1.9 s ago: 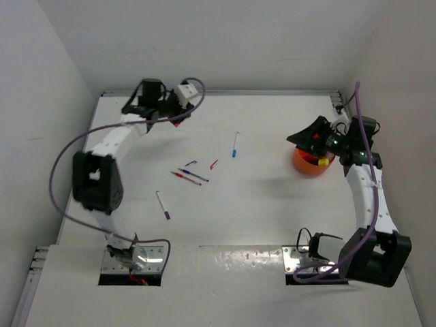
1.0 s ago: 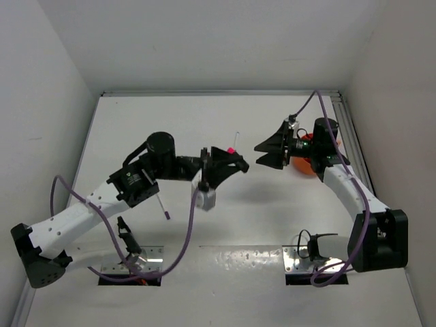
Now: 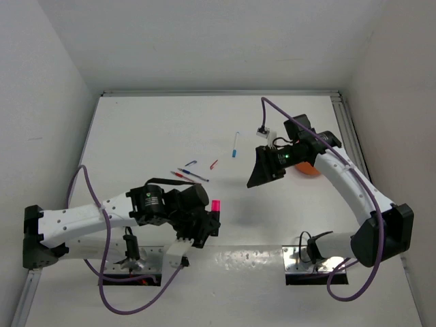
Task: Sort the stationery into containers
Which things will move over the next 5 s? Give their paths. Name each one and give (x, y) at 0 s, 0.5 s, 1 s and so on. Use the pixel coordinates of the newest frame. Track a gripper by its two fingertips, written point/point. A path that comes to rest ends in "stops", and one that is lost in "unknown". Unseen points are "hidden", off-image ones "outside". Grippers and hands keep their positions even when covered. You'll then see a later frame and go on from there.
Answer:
pink highlighter with black body: (215, 218) (220, 221) (225, 223) (228, 223) (229, 222) (239, 214) (282, 183) (321, 157) (322, 157) stops
robot's left gripper: (218, 226)/(212, 225) (222, 230)/(216, 229) (228, 230)/(222, 229) (230, 230)/(224, 229) (231, 229)/(225, 228) (237, 231)/(214, 226) (238, 172)/(228, 198) (206, 141)/(222, 160) (202, 140)/(218, 156) stops
robot's right gripper: (248, 185)/(255, 183) (237, 196)/(246, 194) (227, 205)/(234, 202) (225, 206)/(230, 205) (227, 211)/(229, 210) (229, 202)/(230, 202) (296, 146)/(298, 147) (328, 153)/(330, 154) (330, 154)/(332, 155) (328, 152)/(330, 153) (336, 150)/(338, 151)

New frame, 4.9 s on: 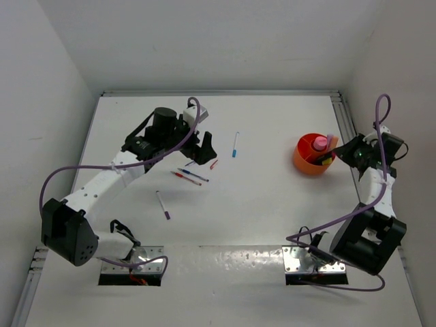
robot's right gripper: (335, 150)/(337, 151) (332, 150)/(334, 151) (325, 150)/(332, 154) (322, 145)/(326, 146) (300, 147)/(301, 147) (297, 147)/(298, 147) (300, 148)/(300, 148) (298, 152)/(298, 152) (303, 154)/(304, 154) (317, 160)/(317, 160) (322, 162)/(325, 161)

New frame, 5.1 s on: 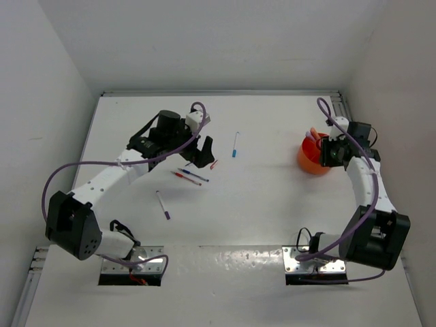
white marker with purple cap: (163, 205) (163, 205) (163, 205) (163, 205) hidden hidden (213, 168) (227, 164) (236, 158) (247, 156) (306, 146)
robot's left gripper: (197, 145)/(213, 159) (186, 152)/(198, 166) (178, 166)/(182, 179) (157, 190)/(150, 205) (164, 195)/(156, 206) (161, 208)/(159, 210) (192, 181)/(192, 184) (229, 163)/(229, 165) (237, 160)/(238, 161) (238, 155)/(241, 162) (214, 125)/(229, 138)
robot's right gripper: (320, 160)/(326, 159) (318, 152)/(328, 151) (309, 157)/(321, 156) (292, 165)/(307, 163) (291, 166)/(306, 164) (290, 167)/(304, 166) (275, 163)/(288, 163) (253, 149)/(265, 149) (241, 143)/(250, 142) (243, 144)/(244, 144) (318, 137)/(319, 137)

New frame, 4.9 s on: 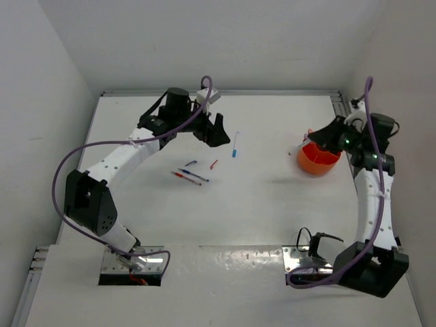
white marker with purple cap: (302, 145) (336, 154) (332, 155) (330, 160) stops
white marker with light blue cap: (236, 144) (236, 144) (236, 144) (236, 144) (236, 144) (236, 144) (236, 144) (235, 149) (231, 125) (246, 155) (247, 157)
robot's left gripper: (216, 129)/(230, 140) (208, 124)/(225, 136) (202, 127)/(221, 137) (212, 135)/(230, 144) (225, 138)/(237, 143) (230, 145)/(239, 148) (234, 142)/(240, 144) (234, 148)/(236, 149) (232, 121)/(234, 121) (248, 151)/(249, 150) (249, 154)/(251, 153)
robot's right gripper: (309, 135)/(310, 136) (344, 147)/(346, 148) (343, 145)/(344, 145) (329, 144)/(339, 150) (324, 139)/(335, 145) (322, 140)/(333, 146) (320, 142)/(331, 147) (310, 144)/(320, 148) (283, 149)/(294, 143) (259, 175)/(262, 161) (240, 183)/(240, 172)

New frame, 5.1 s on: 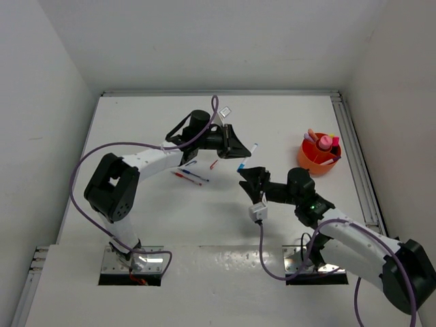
white marker with light blue cap: (247, 157) (254, 161) (284, 158) (311, 159) (332, 160) (336, 158) (333, 157) (331, 159) stops
robot's left gripper: (250, 155)/(251, 154) (253, 159)/(255, 157) (220, 138)/(231, 128) (209, 132)/(220, 125) (207, 133)/(217, 126) (201, 134)/(210, 127) (200, 137)/(210, 129) (187, 145)/(201, 143) (181, 156)/(183, 160) (198, 160)/(199, 171) (212, 162)/(218, 170)
robot's right gripper: (238, 182)/(237, 171) (236, 171)/(236, 170) (258, 146)/(259, 144) (318, 141)/(320, 141) (347, 146)/(348, 147) (354, 145)/(355, 146) (350, 142)/(352, 143) (339, 135)/(348, 144) (324, 129)/(332, 132) (307, 146)/(313, 148) (307, 147)/(313, 150)

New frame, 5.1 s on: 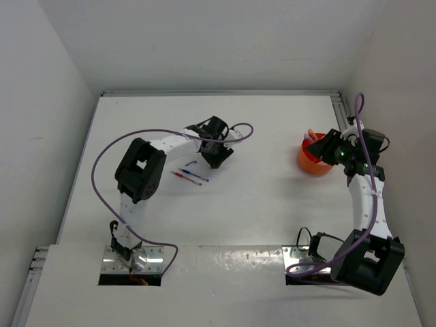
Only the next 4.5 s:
red pen cap: hidden (214, 164) (217, 162) (229, 152) (243, 142) (245, 144) stops
robot's left gripper: (213, 160)/(218, 167) (213, 162)/(217, 167) (215, 165)/(217, 167) (233, 145)/(234, 146) (245, 141)/(245, 143) (247, 143)/(247, 144) (246, 140)/(246, 142) (243, 135)/(247, 144) (217, 125)/(232, 138) (229, 141)/(237, 155)
robot's right gripper: (307, 147)/(313, 150) (305, 147)/(311, 149) (301, 147)/(307, 149) (274, 141)/(279, 141) (253, 126)/(256, 126) (245, 131)/(248, 131) (245, 134)/(246, 134) (246, 135)/(246, 135) stops

